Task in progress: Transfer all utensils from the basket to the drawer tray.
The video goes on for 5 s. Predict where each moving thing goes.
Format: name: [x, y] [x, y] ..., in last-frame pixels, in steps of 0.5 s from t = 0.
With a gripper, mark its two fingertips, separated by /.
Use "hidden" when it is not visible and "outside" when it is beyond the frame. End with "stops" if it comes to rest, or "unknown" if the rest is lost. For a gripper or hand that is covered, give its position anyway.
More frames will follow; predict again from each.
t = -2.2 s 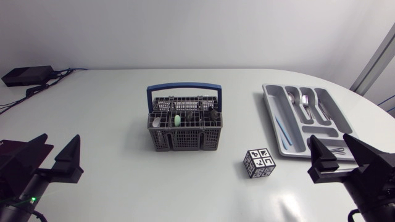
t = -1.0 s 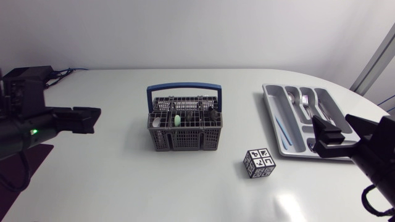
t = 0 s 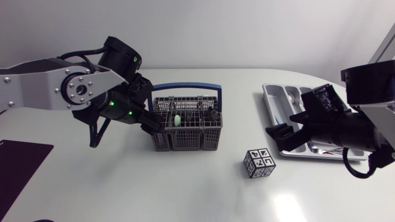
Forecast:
white plastic spoon: [159, 131] hidden hidden [156, 123] [174, 125] [198, 128] [210, 131] [211, 133] [214, 140] [255, 146] [305, 153]
robot's left gripper: [142, 114]/[159, 124] [153, 116]/[159, 120] [157, 115]/[157, 116] [149, 105]/[149, 105] [144, 74]/[145, 74] [186, 109]/[186, 109] [199, 115]/[200, 115] [202, 116]/[202, 116] [197, 112]/[207, 115] [167, 81]/[185, 83] [164, 105]/[179, 115]
robot's right gripper: [264, 132]/[290, 120] [262, 133]/[288, 120] [264, 132]/[290, 118] [264, 134]/[290, 119] [263, 137]/[288, 119] [237, 147]/[258, 120] [207, 144]/[222, 122] [204, 135]/[207, 131] [202, 141]/[203, 140] [245, 147]/[246, 146] [297, 155]/[297, 154]

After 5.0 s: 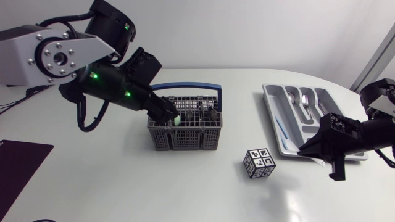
white plastic spoon: [305, 153] [328, 149] [333, 148] [335, 148] [335, 148] [335, 148] hidden [335, 148] hidden hidden hidden
light green plastic spoon: [178, 129] [178, 129] [178, 129] hidden hidden hidden [175, 118] [172, 104] [201, 131] [212, 144] [222, 157]
robot's left gripper: [164, 105]/[179, 115] [165, 106]/[177, 119] [169, 110]/[180, 123] [173, 118]/[182, 124] [176, 120]/[182, 123] [179, 120]/[180, 120] [178, 107]/[179, 107] [173, 94]/[173, 95] [200, 126]/[201, 126] [224, 154]/[224, 154] [227, 151]/[227, 152]
robot's right gripper: [297, 155]/[297, 154] [324, 151]/[324, 150] [328, 150]/[327, 141] [316, 143]/[320, 127] [286, 139]/[293, 121] [263, 154]/[270, 133] [260, 155]/[267, 133] [257, 150]/[265, 127] [238, 159]/[243, 132] [221, 172]/[222, 149] [218, 164]/[218, 160]

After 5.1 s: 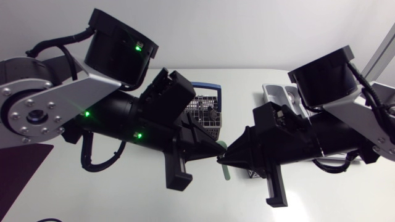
light green plastic spoon: [224, 160] [248, 150] [299, 141] [332, 142] [335, 151] stops
robot's left gripper: [226, 151]/[226, 152] [207, 92]/[226, 111] [179, 101]/[199, 117] [172, 101]/[192, 118] [168, 108]/[187, 126] [164, 111]/[184, 130] [166, 119]/[185, 140] [166, 120]/[184, 140] [166, 123]/[184, 144] stops
robot's right gripper: [217, 164]/[217, 162] [241, 152]/[241, 152] [308, 131]/[308, 131] [330, 141]/[330, 141] [333, 152]/[338, 140] [299, 140]/[311, 120] [236, 125]/[249, 111] [214, 121]/[221, 117] [212, 119]/[213, 119] [212, 115]/[212, 115] [211, 109]/[211, 109]

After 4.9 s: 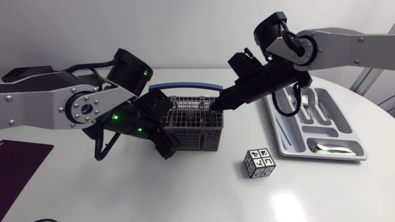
small metal spoon: [211, 119] [245, 117] [279, 114] [311, 119] [326, 143] [328, 149] stops
robot's right gripper: [211, 110]/[211, 110] [218, 108]/[218, 108] [232, 98]/[232, 98] [309, 114]/[309, 114] [332, 138]/[332, 138] [322, 145]/[336, 140] [263, 135]/[277, 127] [207, 132]/[222, 124] [188, 121]/[204, 117] [183, 119]/[195, 117] [186, 115]/[190, 115]

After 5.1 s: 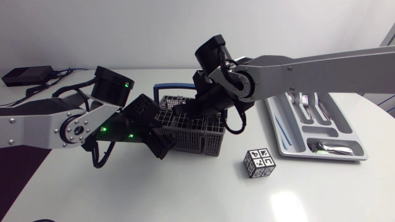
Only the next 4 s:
small metal spoon: [188, 126] [190, 125] [191, 124] [191, 123] [191, 120] [191, 118] [194, 115] [233, 112] [329, 138]
robot's left gripper: [163, 125]/[180, 143] [163, 125]/[180, 143] [164, 127]/[181, 146] [164, 127]/[181, 146] [165, 128]/[182, 147] [166, 128]/[183, 148] [167, 129]/[185, 149] [166, 132]/[183, 152] [172, 131]/[189, 152]
robot's right gripper: [188, 116]/[191, 116] [191, 116]/[191, 116] [188, 116]/[189, 116] [187, 113]/[188, 113] [190, 109]/[190, 109] [189, 109]/[190, 109] [191, 102]/[191, 102] [235, 104]/[235, 104] [327, 134]/[328, 134]

